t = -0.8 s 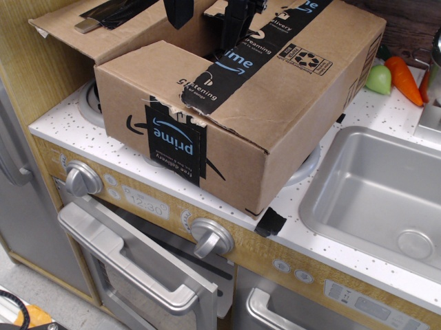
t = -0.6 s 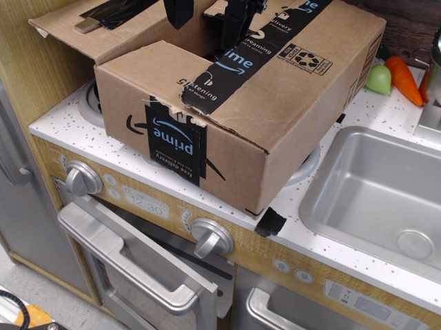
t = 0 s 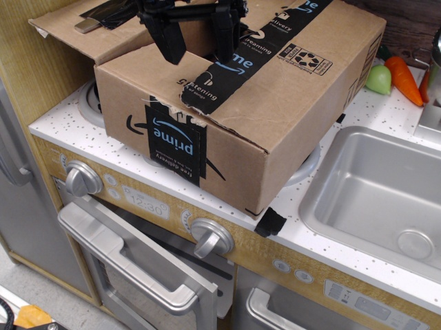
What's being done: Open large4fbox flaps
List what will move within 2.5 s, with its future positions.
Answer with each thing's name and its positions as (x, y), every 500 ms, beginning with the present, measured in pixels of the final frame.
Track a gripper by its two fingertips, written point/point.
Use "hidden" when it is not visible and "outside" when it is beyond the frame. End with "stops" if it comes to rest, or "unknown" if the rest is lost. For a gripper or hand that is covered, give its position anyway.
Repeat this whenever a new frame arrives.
cardboard Prime box: (231, 91) (231, 91) (233, 92) (238, 95) stops
black robot gripper: (176, 64)/(225, 63) (180, 77)/(226, 66) (194, 84)/(238, 61) (221, 83)/(264, 43) (267, 58)/(308, 16) (333, 62)/(368, 15)

